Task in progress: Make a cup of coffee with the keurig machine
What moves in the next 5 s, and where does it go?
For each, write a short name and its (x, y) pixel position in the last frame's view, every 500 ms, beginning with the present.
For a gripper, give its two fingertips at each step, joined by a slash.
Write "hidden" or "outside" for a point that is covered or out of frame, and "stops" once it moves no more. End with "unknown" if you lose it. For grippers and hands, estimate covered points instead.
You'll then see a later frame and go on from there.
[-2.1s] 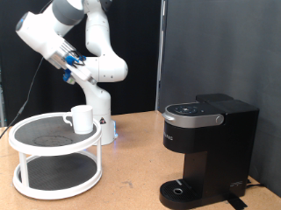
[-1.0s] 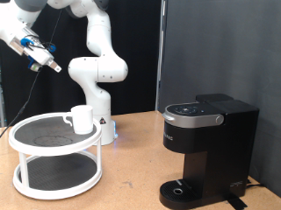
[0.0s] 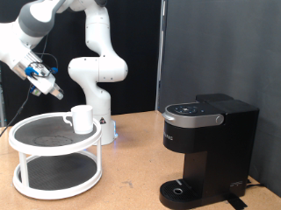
white mug: (82, 119) (82, 119) (82, 119) (82, 119) (81, 119) (80, 117) (79, 108) (79, 98) (92, 100) (109, 107) (126, 115)
gripper: (62, 95)/(62, 97) (65, 106)/(65, 112) (65, 113)/(65, 119) (66, 115)/(66, 121) (68, 117)/(68, 121) (69, 120)/(69, 120) (67, 110)/(67, 111) (67, 102)/(67, 102) (80, 104)/(80, 104) (99, 110)/(99, 110) (114, 117)/(114, 117)

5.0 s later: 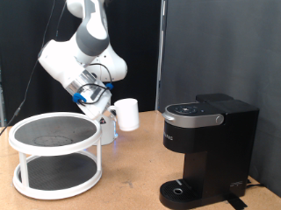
white mug: (126, 115) (130, 124) (134, 133) (139, 143) (143, 154) (149, 163) (159, 168) (165, 173) (170, 174) (174, 173) (174, 177)
gripper: (114, 117)/(114, 117) (120, 123)/(120, 123) (120, 134)/(120, 134) (122, 146)/(122, 146) (124, 157)/(124, 157) (136, 162)/(136, 162) (146, 167)/(146, 167) (151, 172)/(151, 172) (157, 173)/(157, 173) (161, 173)/(161, 173) (161, 173)/(161, 173)

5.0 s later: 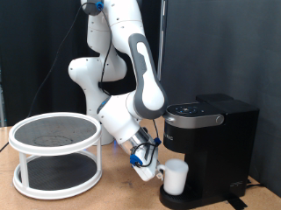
white mug: (174, 177) (174, 177) (174, 178) (174, 178) (174, 178) (174, 178) (174, 178) (176, 178) (179, 177) stops
gripper: (161, 173)/(161, 173) (161, 172)/(160, 178) (154, 168)/(153, 180) (152, 160)/(152, 173) (155, 156)/(156, 167) (158, 156)/(158, 167) (159, 156)/(160, 167) (164, 153)/(167, 164) (166, 153)/(169, 164) (159, 154)/(160, 165) (148, 149)/(147, 160)

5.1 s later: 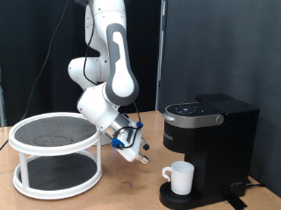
gripper: (148, 149)/(147, 159) (160, 132)/(162, 142) (164, 113)/(167, 121) (168, 92)/(173, 97) (169, 75)/(174, 76) (172, 64)/(176, 64) (172, 62)/(180, 57) (174, 56)/(183, 48) (165, 48)/(178, 42) (171, 63)/(187, 60) (183, 69)/(201, 67)

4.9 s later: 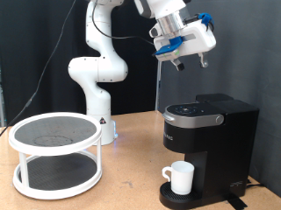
gripper: (183, 69)/(201, 67) (180, 74)/(197, 72) (174, 85)/(191, 84) (176, 93)/(190, 93) (186, 102)/(188, 102) (190, 103)/(190, 103) (188, 104)/(188, 104) (185, 107)/(185, 107) (186, 108)/(186, 108) stops

